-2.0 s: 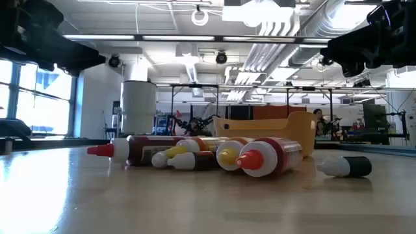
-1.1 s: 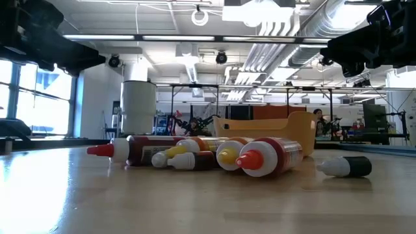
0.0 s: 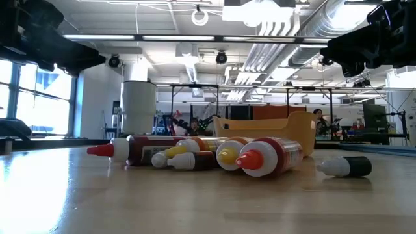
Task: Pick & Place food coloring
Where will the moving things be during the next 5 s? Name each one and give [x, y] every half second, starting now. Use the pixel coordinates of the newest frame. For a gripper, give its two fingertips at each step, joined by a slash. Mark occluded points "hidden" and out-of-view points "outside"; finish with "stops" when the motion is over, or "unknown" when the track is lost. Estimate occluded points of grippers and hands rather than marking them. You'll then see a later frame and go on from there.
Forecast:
robot's left gripper: [105, 62]/[98, 57] [105, 62]/[98, 57] [105, 62]/[98, 57] [106, 56]/[99, 50] [105, 55]/[98, 49] [104, 45]/[96, 35] [112, 31]/[109, 21] [130, 55]/[131, 49] [145, 68]/[149, 62] [152, 68]/[156, 61] [151, 69]/[156, 61]
robot's right gripper: [327, 44]/[321, 50] [327, 44]/[321, 50] [327, 44]/[321, 50] [327, 44]/[321, 50] [327, 44]/[321, 50] [327, 44]/[321, 50] [325, 34]/[320, 41] [316, 33]/[310, 41] [301, 61]/[294, 69] [310, 58]/[286, 66] [293, 122]/[259, 119]

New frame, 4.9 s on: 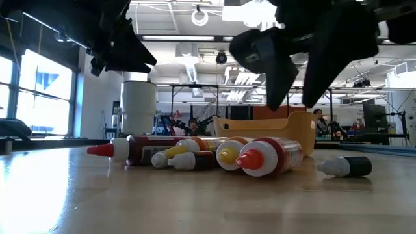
large red food coloring bottle: [272, 157] [273, 156] [290, 151] [275, 117] [261, 76] [261, 37] [261, 70] [274, 98] [289, 117] [297, 125] [295, 118]
small black bottle with white cap: [165, 159] [165, 159] [164, 159] [158, 158] [153, 158] stops
robot's right gripper: [302, 108]/[270, 109] [277, 166]/[246, 154] [283, 184]/[254, 171] [276, 181]/[255, 172] [233, 56]/[227, 50] [233, 33]/[233, 31] [243, 64]/[242, 62] [260, 81]/[262, 82] [278, 102]/[279, 103] [287, 113]/[288, 113] [285, 104]/[286, 105]

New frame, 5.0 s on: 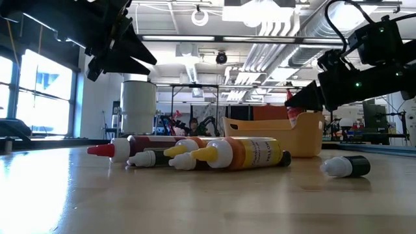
large red food coloring bottle: [294, 118] [278, 122] [262, 126] [250, 129] [255, 130] [255, 130] hidden hidden hidden hidden hidden
large yellow food coloring bottle: [240, 153] [240, 153] [240, 153] [240, 153] [240, 153] [240, 153] [243, 153] [247, 153] [254, 153] [268, 154] [263, 144]
robot's left gripper: [151, 70]/[157, 60] [151, 69]/[157, 59] [151, 69]/[157, 59] [151, 69]/[157, 59] [151, 69]/[157, 59] [151, 69]/[157, 59] [152, 66]/[158, 57] [153, 72]/[155, 56] [165, 61]/[167, 47] stops
robot's right gripper: [285, 104]/[286, 105] [254, 82]/[257, 82] [232, 104]/[237, 105] [238, 114]/[244, 114] [240, 117]/[247, 117] [242, 79]/[248, 81] outside/[261, 5] [234, 117]/[220, 115] [234, 175]/[217, 165] [247, 184]/[228, 174] [247, 184]/[233, 177]

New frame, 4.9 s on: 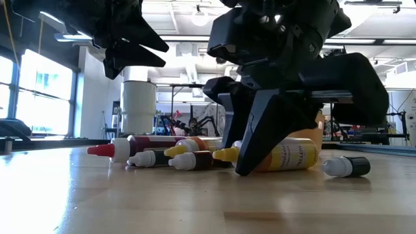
large yellow food coloring bottle: [271, 155] [231, 103] hidden [300, 33] [294, 60] [289, 87] [285, 113] [285, 119] [286, 121] [287, 123] [283, 128]
robot's right gripper: [248, 185]/[234, 177] [185, 94]/[179, 93] outside [286, 17]/[286, 20] [283, 59]/[283, 61] [270, 75]/[270, 77] [267, 100]/[268, 100] [266, 105]/[268, 106] [266, 106]/[268, 107] [266, 106]/[268, 107] [264, 110]/[267, 110]

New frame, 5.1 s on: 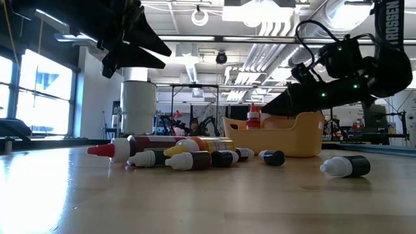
large yellow food coloring bottle: [281, 129] [274, 131] [279, 135] [284, 141] [286, 143] [286, 128] [279, 89] [265, 55] [258, 44] [264, 45] [265, 51]
robot's left gripper: [165, 63]/[171, 52] [166, 63]/[171, 51] [165, 63]/[171, 51] [165, 64]/[171, 51] [165, 64]/[171, 51] [165, 64]/[171, 51] [166, 63]/[171, 51] [182, 21]/[185, 9] [239, 45]/[245, 39] [252, 45]/[259, 40] [248, 50]/[255, 46]
robot's right gripper: [260, 110]/[263, 111] [254, 116]/[258, 116] [258, 116]/[262, 115] [266, 137]/[268, 134] [267, 149]/[269, 145] [267, 139]/[268, 136] [253, 66]/[254, 67] [252, 6]/[249, 11] [248, 19]/[246, 24] [249, 22]/[246, 27] [249, 29]/[246, 33]

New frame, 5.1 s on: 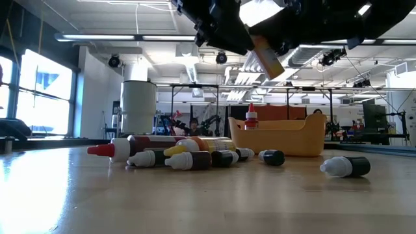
large yellow food coloring bottle: [265, 53] [261, 44] [257, 35] [252, 31] [243, 79] [239, 135] stops
robot's left gripper: [246, 52]/[253, 48] [273, 36]/[276, 35] [277, 28]/[277, 28] [261, 40]/[261, 40] [257, 48]/[257, 48] [248, 40]/[248, 40] [225, 34]/[229, 34] [214, 0]/[220, 0] [204, 1]/[208, 3] [199, 5]/[204, 7] [199, 5]/[204, 7]
robot's right gripper: [247, 32]/[245, 36] outside/[248, 4] outside/[247, 3] outside [247, 47]/[248, 49] [253, 69]/[253, 70] [263, 70]/[255, 70] [252, 109]/[239, 102] [251, 132]/[236, 124] [252, 137]/[237, 130] [249, 135]/[240, 130]

